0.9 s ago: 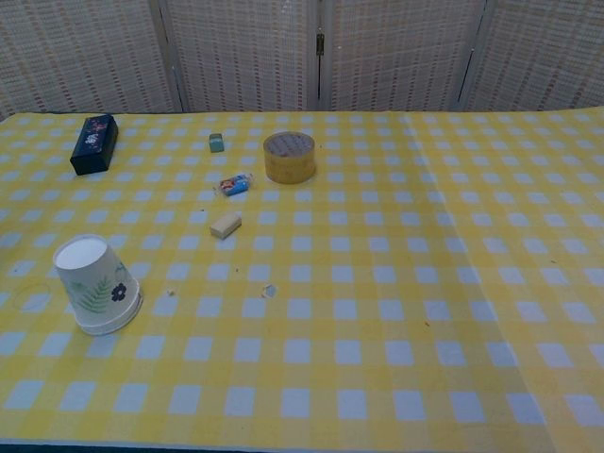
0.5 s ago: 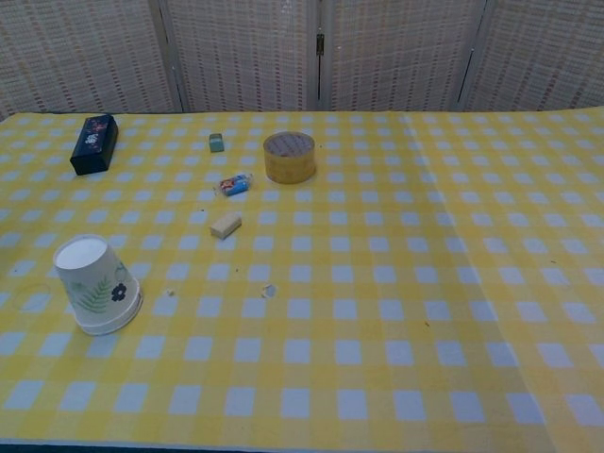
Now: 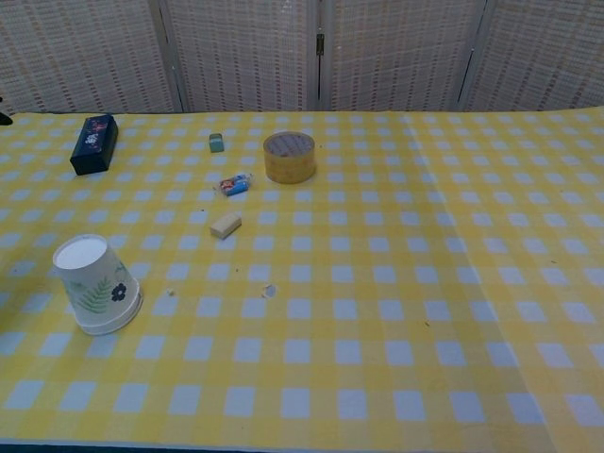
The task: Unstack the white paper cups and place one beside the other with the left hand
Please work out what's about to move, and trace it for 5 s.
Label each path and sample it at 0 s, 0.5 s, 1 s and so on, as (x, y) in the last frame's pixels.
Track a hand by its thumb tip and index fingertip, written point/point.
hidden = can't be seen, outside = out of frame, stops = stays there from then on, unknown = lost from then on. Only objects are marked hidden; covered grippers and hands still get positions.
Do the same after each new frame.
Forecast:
white paper cup with fern print: (97, 283) (97, 283) (97, 283) (97, 283) (97, 283) (97, 282) (97, 269) (92, 228) (73, 188) (35, 217) (39, 257)
white paper cup with green flower print: (99, 288) (99, 288) (99, 288) (99, 288) (99, 288) (100, 287) (101, 277) (116, 268) (122, 270) stops
left robot hand: outside (33, 258)/(103, 196) (43, 280)/(116, 220) (44, 283)/(112, 233) (52, 272)/(112, 235) (55, 271)/(109, 238) (55, 257)/(106, 226) (47, 214)/(96, 183) (24, 173)/(74, 140) (4, 205)/(34, 173) (1, 247)/(44, 215)

